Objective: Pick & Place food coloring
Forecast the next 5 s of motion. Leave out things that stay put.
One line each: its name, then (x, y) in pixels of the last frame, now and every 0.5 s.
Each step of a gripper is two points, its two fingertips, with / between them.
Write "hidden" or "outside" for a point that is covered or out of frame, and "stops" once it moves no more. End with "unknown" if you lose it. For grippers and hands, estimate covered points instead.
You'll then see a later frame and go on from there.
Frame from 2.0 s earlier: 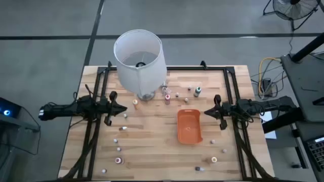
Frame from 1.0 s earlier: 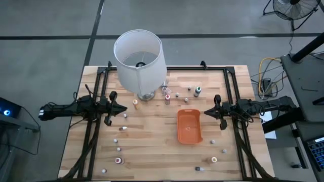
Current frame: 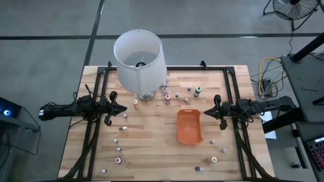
robot's left gripper: (127, 109)/(127, 109) (127, 109)/(127, 109) (127, 109)/(127, 109) (127, 109)/(127, 109) (127, 109)/(127, 109) (126, 108)/(126, 108) (120, 100)/(118, 105) (113, 99)/(111, 104) (117, 100)/(114, 105) (118, 110)/(115, 113) (124, 120)/(123, 124)

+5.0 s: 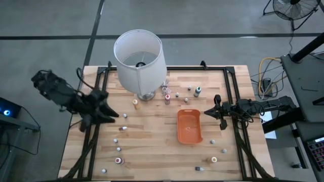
robot's left gripper: (124, 120)/(123, 124) (140, 124)/(140, 129) (131, 123)/(133, 128) (123, 123)/(125, 127) (122, 119)/(124, 123) (124, 123)/(125, 126) (123, 127)/(125, 130) (120, 128)/(122, 131) stops

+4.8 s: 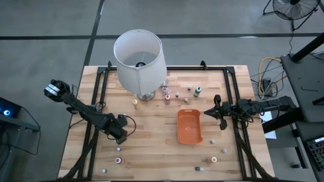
small food coloring bottle with white cap: hidden hidden hidden hidden hidden hidden hidden hidden (144, 132) (151, 129) (164, 127)
robot's left gripper: (120, 129)/(122, 132) (121, 131)/(124, 133) (121, 129)/(125, 129) (122, 128)/(125, 128) (122, 128)/(124, 128) (122, 128)/(123, 128) (126, 128)/(127, 128) (133, 132)/(134, 132) (141, 133)/(141, 134) (150, 126)/(151, 128) (164, 126)/(165, 127)

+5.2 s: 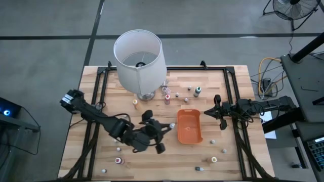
small food coloring bottle with white cap: (171, 126) (181, 123) (182, 123) (183, 123) (183, 123) (184, 123) stops
robot's left gripper: (171, 125)/(172, 126) (181, 121)/(181, 122) (182, 121)/(183, 122) (182, 121)/(183, 122) (183, 121)/(184, 122) (183, 120)/(184, 121) (184, 122)/(185, 123) stops
robot's right gripper: (204, 113)/(204, 113) (204, 113)/(204, 113) (204, 113)/(204, 113) (204, 113)/(204, 113) (204, 113)/(204, 112) (210, 106)/(210, 106) (209, 102)/(209, 102) (207, 109)/(207, 109) (204, 115)/(201, 110) (200, 126)/(193, 113) (195, 130)/(188, 118)

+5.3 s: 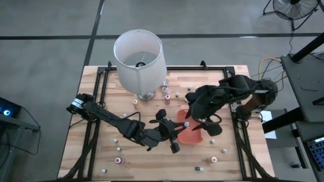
robot's left gripper: (185, 123)/(186, 124) (185, 123)/(186, 124) (185, 121)/(185, 123) (185, 121)/(185, 122) (185, 121)/(185, 122) (183, 119)/(185, 123) (179, 118)/(183, 128) (174, 120)/(178, 131) (173, 123)/(176, 134) (172, 124)/(176, 135) (171, 125)/(174, 136)
robot's right gripper: (193, 130)/(187, 120) (189, 128)/(184, 118) (188, 129)/(183, 119) (187, 127)/(184, 121) (186, 125)/(185, 123) (187, 124)/(186, 122) (191, 122)/(190, 120) (191, 115)/(191, 113) (191, 115)/(191, 113) (192, 118)/(192, 117) (192, 118)/(191, 117)

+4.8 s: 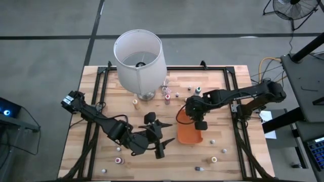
robot's left gripper: (172, 125)/(175, 136) (171, 125)/(174, 136) (171, 125)/(174, 136) (171, 125)/(174, 136) (171, 125)/(174, 136) (171, 125)/(174, 136) (170, 125)/(173, 136) (170, 125)/(173, 136) (167, 134)/(167, 145) (146, 134)/(147, 145) (130, 128)/(133, 137)
robot's right gripper: (191, 119)/(191, 117) (193, 118)/(193, 116) (192, 119)/(192, 118) (192, 119)/(191, 118) (193, 120)/(192, 118) (192, 120)/(191, 116) (187, 115)/(187, 110) (189, 108)/(189, 104) (195, 108)/(194, 103) stops

